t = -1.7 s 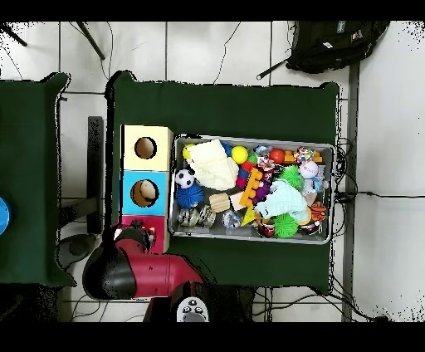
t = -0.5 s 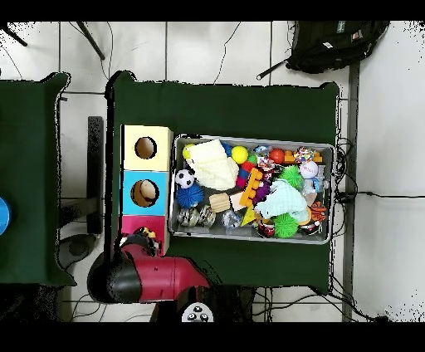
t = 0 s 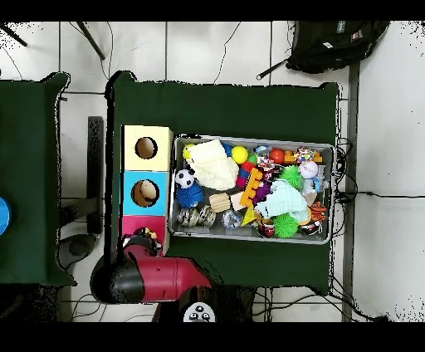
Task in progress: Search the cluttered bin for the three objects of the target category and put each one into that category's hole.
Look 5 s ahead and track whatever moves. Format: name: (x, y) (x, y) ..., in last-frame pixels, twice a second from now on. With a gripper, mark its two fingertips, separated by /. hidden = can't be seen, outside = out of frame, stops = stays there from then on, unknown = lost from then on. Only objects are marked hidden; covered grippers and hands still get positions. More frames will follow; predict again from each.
gripper: (148, 233)/(148, 233) (151, 229)/(151, 229) (153, 230)/(153, 230) (153, 230)/(153, 230) (151, 237)/(151, 237) (143, 246)/(143, 246) (137, 252)/(137, 252) (147, 248)/(147, 248) (172, 240)/(172, 240) (191, 236)/(191, 236) (206, 232)/(206, 232)

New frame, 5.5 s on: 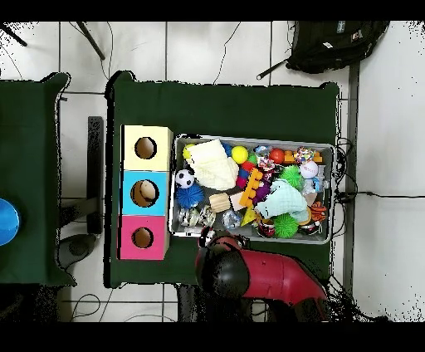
blue plastic bowl: (4, 221) (5, 222) (5, 218) (3, 214) (1, 207) (1, 197) (0, 190) hidden hidden hidden hidden
gripper: (222, 230)/(222, 230) (231, 231)/(231, 231) (243, 223)/(243, 223) (253, 216)/(253, 216) (264, 211)/(264, 211) (274, 207)/(274, 207) (280, 204)/(280, 204) (287, 200)/(287, 200) (295, 199)/(295, 199) (302, 195)/(302, 195) (312, 190)/(312, 190)

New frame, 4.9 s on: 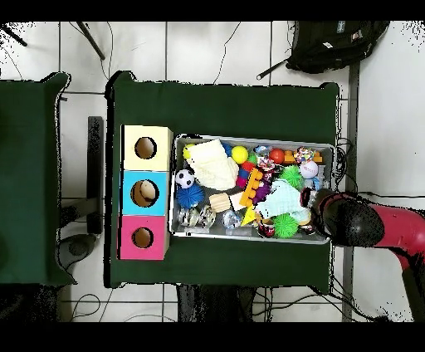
gripper: (311, 191)/(311, 191) (308, 189)/(320, 191) (308, 189)/(322, 191) (310, 189)/(324, 191) (310, 191)/(324, 192) (311, 195)/(325, 196) (312, 199)/(326, 200) (310, 202)/(323, 203) (305, 204)/(318, 204) (307, 206)/(320, 206) (316, 212)/(329, 213)

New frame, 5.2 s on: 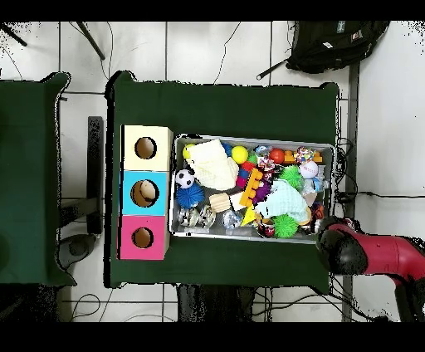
orange striped tiger plush toy: (317, 213) (316, 215) (313, 216) (312, 217) (315, 220) (317, 224) (316, 227) (308, 224) (288, 219) (264, 220) (247, 225)
gripper: (318, 215)/(331, 216) (314, 218)/(327, 219) (303, 221)/(316, 221) (304, 224)/(317, 224) (315, 227)/(315, 227) (317, 232)/(317, 232) (317, 234)/(317, 234) (309, 230)/(309, 230) (291, 226)/(291, 226) (260, 226)/(260, 226) (247, 232)/(247, 232)

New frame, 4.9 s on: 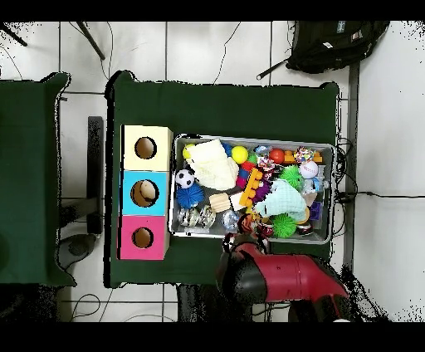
orange striped tiger plush toy: (248, 224) (243, 231) (236, 237) (214, 244) (191, 250) (184, 249) (175, 249) (162, 249) (157, 243) (158, 236) (160, 227)
gripper: (248, 231)/(248, 231) (243, 238)/(243, 238) (236, 244)/(236, 244) (214, 252)/(214, 252) (192, 257)/(192, 257) (185, 254)/(185, 254) (178, 256)/(178, 256) (161, 258)/(161, 258) (157, 248)/(157, 248) (158, 242)/(158, 242) (161, 231)/(161, 231)

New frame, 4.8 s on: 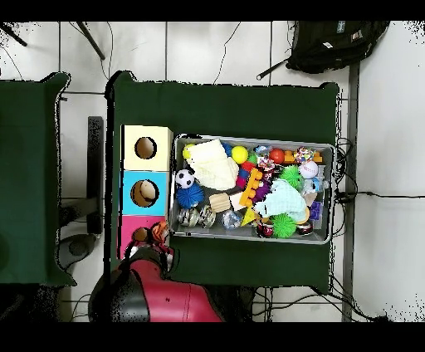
orange striped tiger plush toy: (159, 232) (161, 222) (152, 217) (140, 218) (147, 214) (151, 220) (147, 226) (142, 230) (141, 233) (140, 235) (140, 238)
gripper: (159, 238)/(159, 238) (161, 227)/(161, 227) (154, 222)/(154, 222) (140, 224)/(140, 224) (145, 219)/(145, 219) (153, 221)/(153, 221) (147, 232)/(147, 232) (142, 235)/(142, 235) (140, 236)/(140, 236) (139, 240)/(139, 240) (138, 245)/(138, 245)

